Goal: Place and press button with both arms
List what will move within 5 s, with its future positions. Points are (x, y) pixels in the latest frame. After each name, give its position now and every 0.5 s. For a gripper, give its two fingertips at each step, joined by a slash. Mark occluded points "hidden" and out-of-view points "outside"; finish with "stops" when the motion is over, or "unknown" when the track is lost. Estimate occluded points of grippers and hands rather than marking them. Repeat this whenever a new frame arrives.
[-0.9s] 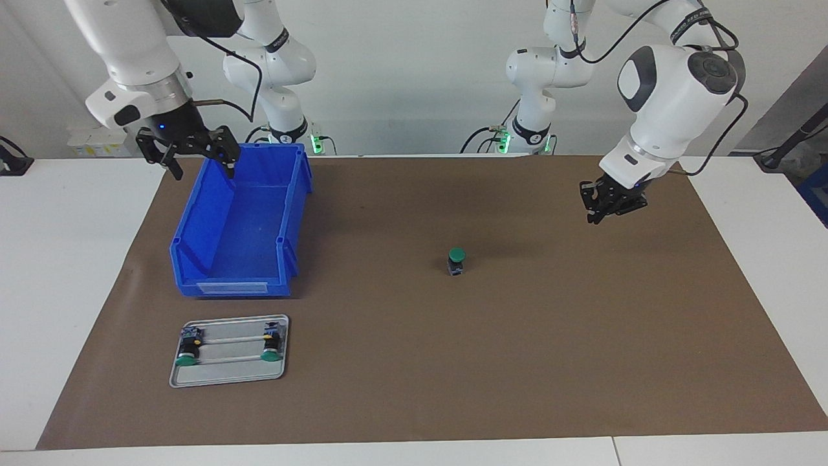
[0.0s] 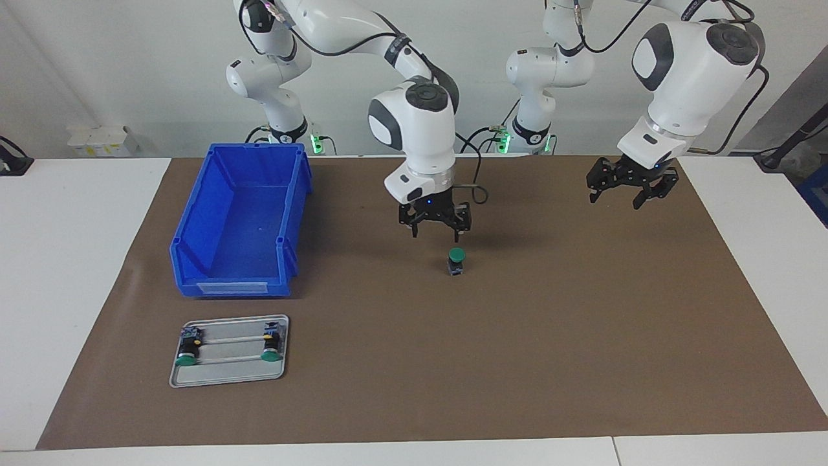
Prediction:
green-capped push button: (455, 261) (455, 261) (455, 261) (454, 262) (443, 265) (382, 263) (247, 245) (233, 240) (240, 243) stops
robot's left gripper: (596, 199)/(636, 204) (605, 197)/(651, 201) (612, 192)/(658, 196) (611, 191)/(657, 195) (628, 187)/(673, 189) (638, 184)/(683, 186) (632, 184)/(675, 187) stops
robot's right gripper: (418, 236)/(456, 240) (441, 248)/(476, 254) (440, 252)/(474, 260) (441, 258)/(465, 263) (445, 262)/(458, 265) (385, 263)/(398, 267) (247, 243)/(263, 245) (231, 238)/(244, 239) (243, 243)/(255, 244) (239, 245)/(255, 247) (225, 242)/(258, 246)

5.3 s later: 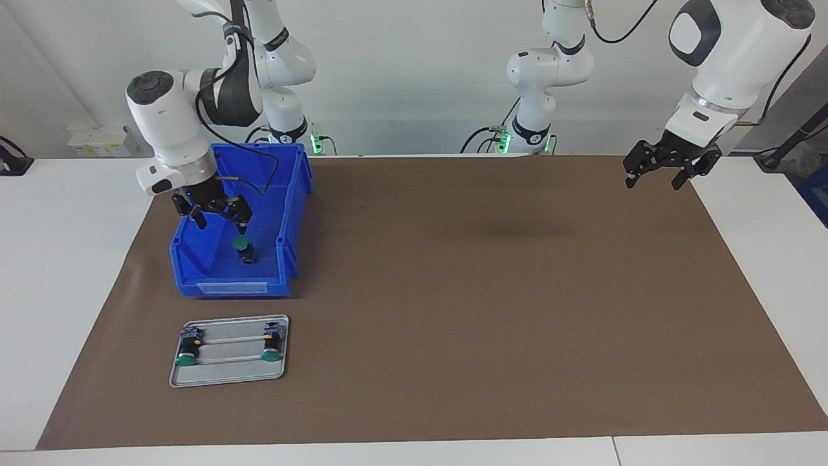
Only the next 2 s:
robot's right gripper: (205, 227)/(242, 231) (167, 175)/(210, 182) (150, 174)/(198, 177) stops

